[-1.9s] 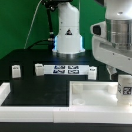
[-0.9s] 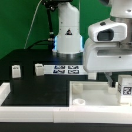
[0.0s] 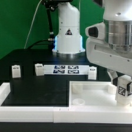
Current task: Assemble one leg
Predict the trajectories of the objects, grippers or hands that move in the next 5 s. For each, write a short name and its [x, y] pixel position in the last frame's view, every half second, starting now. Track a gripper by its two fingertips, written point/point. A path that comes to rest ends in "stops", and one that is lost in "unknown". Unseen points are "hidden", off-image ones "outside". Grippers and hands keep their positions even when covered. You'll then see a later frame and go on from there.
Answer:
gripper: [118, 85]/[129, 89] [120, 84]/[125, 90] [119, 82]/[127, 92] [115, 83]/outside [115, 85]/outside [112, 88]/outside [119, 88]/[131, 88] [117, 88]/[129, 91] [118, 86]/[124, 92] [117, 83]/[129, 95] [114, 84]/outside

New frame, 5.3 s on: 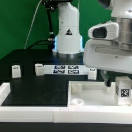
gripper: [111, 86]/outside [109, 89]/outside [115, 89]/[129, 89] [116, 88]/[127, 92] [117, 87]/[124, 92] [117, 86]/[124, 93] [110, 83]/outside [109, 89]/outside [112, 91]/outside [114, 91]/[131, 88] [117, 90]/[129, 90]

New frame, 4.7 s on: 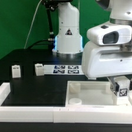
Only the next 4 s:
white table leg with tags: [121, 91] [124, 91] stops
white square tabletop: [98, 94] [100, 94] [101, 94] [101, 94] [101, 94] [101, 94] [100, 94] [100, 94] [100, 93]
gripper: [117, 90]/[129, 89] [117, 89]/[130, 90] [119, 87]/[128, 92] [118, 87]/[125, 92] [116, 85]/outside [115, 88]/outside [113, 91]/outside [119, 91]/[131, 90] [118, 89]/[130, 91]

